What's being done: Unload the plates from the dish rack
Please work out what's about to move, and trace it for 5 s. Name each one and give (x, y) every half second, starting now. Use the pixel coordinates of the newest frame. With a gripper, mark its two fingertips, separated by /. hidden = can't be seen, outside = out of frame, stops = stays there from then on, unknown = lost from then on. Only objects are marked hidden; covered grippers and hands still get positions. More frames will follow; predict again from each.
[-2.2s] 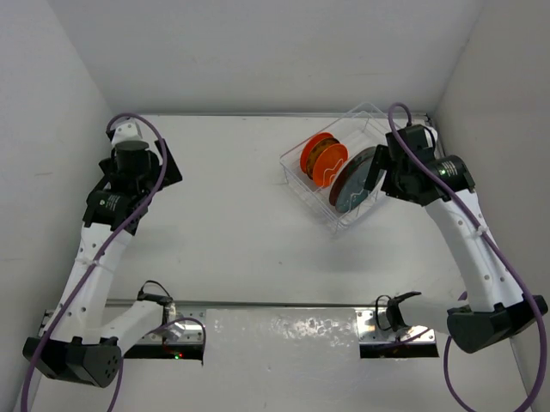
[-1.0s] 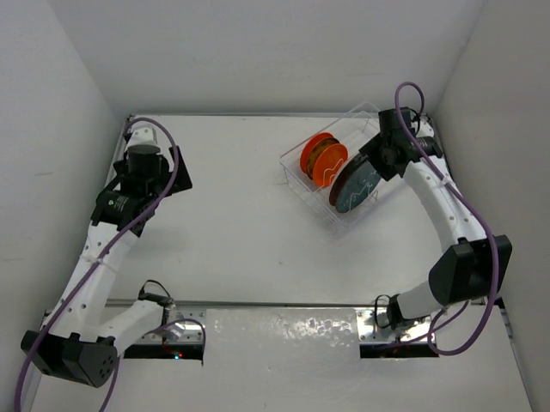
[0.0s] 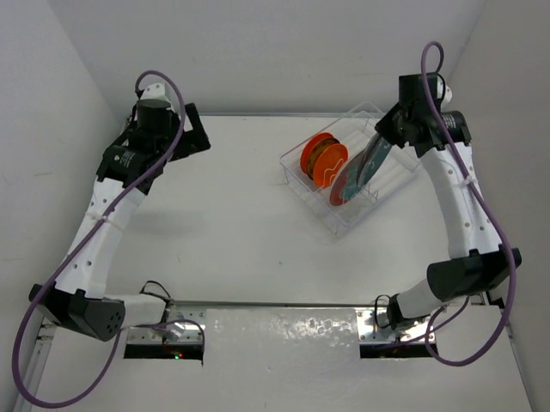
dark teal plate: (375, 159) (269, 160) (247, 186) (242, 203) stops
red plate with teal flower: (354, 177) (354, 177) (354, 177) (354, 177) (354, 177) (354, 177) (355, 179) (352, 146) (275, 145) (250, 189) (244, 199)
robot's left gripper: (174, 146)/(207, 137) (198, 119)/(221, 94) (127, 166)/(147, 133) (124, 197)/(149, 169) (128, 195)/(156, 171) (154, 199)/(185, 187) (156, 201)/(187, 191) (149, 198)/(180, 186) (123, 215)/(148, 191) (122, 235)/(148, 212) (120, 235)/(147, 211)
robot's right gripper: (380, 129)/(380, 129) (269, 150)/(269, 150) (234, 198)/(234, 197) (221, 218)/(228, 193) (295, 118)/(328, 118) (356, 149)/(374, 164) (359, 160)/(359, 161) (364, 133)/(364, 134) (239, 166)/(240, 166) (238, 199)/(238, 198) (232, 208)/(233, 204)

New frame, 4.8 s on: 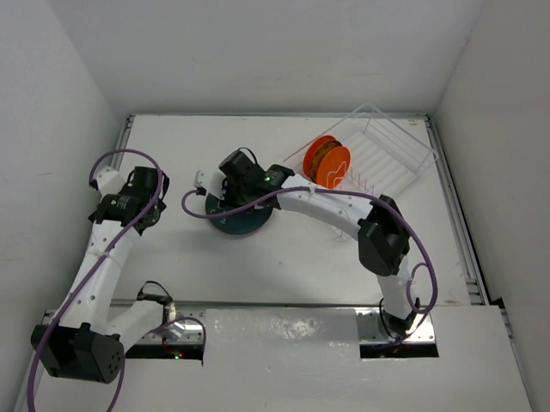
small orange plate: (333, 168) (333, 168) (333, 168) (333, 168) (333, 168) (331, 169) (301, 175) (272, 182) (280, 218) (295, 241) (306, 259)
robot's left gripper: (121, 235)/(147, 211) (120, 233)/(146, 209) (123, 227)/(150, 205) (133, 216)/(162, 197) (157, 190)/(187, 178) (161, 191)/(191, 180) (163, 185)/(194, 174) (144, 169)/(174, 150) (137, 185)/(167, 166) (135, 187)/(165, 169) (154, 183)/(185, 170)
robot's right gripper: (235, 204)/(235, 203) (236, 231)/(238, 222) (235, 237)/(243, 217) (242, 197)/(265, 182) (332, 143)/(348, 156) (336, 152)/(338, 153) (334, 149)/(334, 149) (263, 148)/(263, 148) (292, 251)/(292, 251) (256, 246)/(279, 230) (325, 135)/(338, 145)

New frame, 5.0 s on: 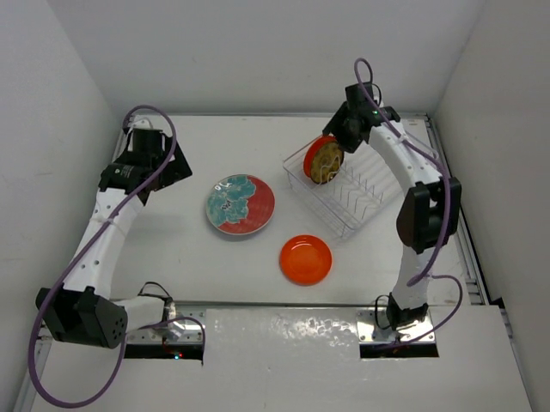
small yellow patterned plate: (327, 162) (327, 162) (327, 162) (334, 120) (312, 235) (307, 254) (306, 259) stops
small orange plate: (321, 157) (321, 157) (321, 157) (321, 157) (321, 157) (321, 157) (321, 157) (321, 157) (321, 157) (308, 140) (256, 113)
robot's left gripper: (154, 183)/(185, 170) (158, 196)/(189, 186) (158, 196)/(188, 185) (155, 196)/(186, 185) (149, 181)/(179, 167) (154, 173)/(185, 161) (244, 122)/(273, 122) (315, 140)/(332, 147) (318, 143)/(319, 143) (309, 113)/(309, 113) (231, 110)/(231, 110)
robot's right gripper: (325, 135)/(338, 145) (324, 141)/(331, 147) (325, 144)/(325, 144) (330, 107)/(330, 107) (292, 237)/(292, 237) (282, 258)/(297, 245) (290, 224)/(321, 210) (351, 218)/(389, 215) (356, 216)/(393, 214) (351, 200)/(389, 202) (302, 129)/(316, 139)

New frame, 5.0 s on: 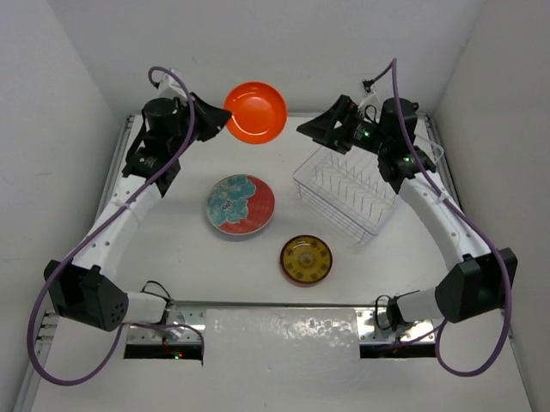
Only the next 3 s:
small orange plate: (255, 112) (265, 114) (279, 129) (310, 204) (315, 232) (313, 260) (307, 259)
robot's left gripper: (232, 112)/(232, 112) (240, 113)/(240, 113) (251, 126)/(251, 126) (229, 172)/(251, 166) (180, 162)/(209, 148) (176, 156)/(207, 144) (175, 156)/(206, 145)
robot's right gripper: (300, 128)/(313, 137) (281, 135)/(282, 136) (295, 154)/(295, 154) (323, 221)/(323, 221) (334, 242)/(334, 242) (328, 271)/(342, 275) (331, 236)/(360, 234)

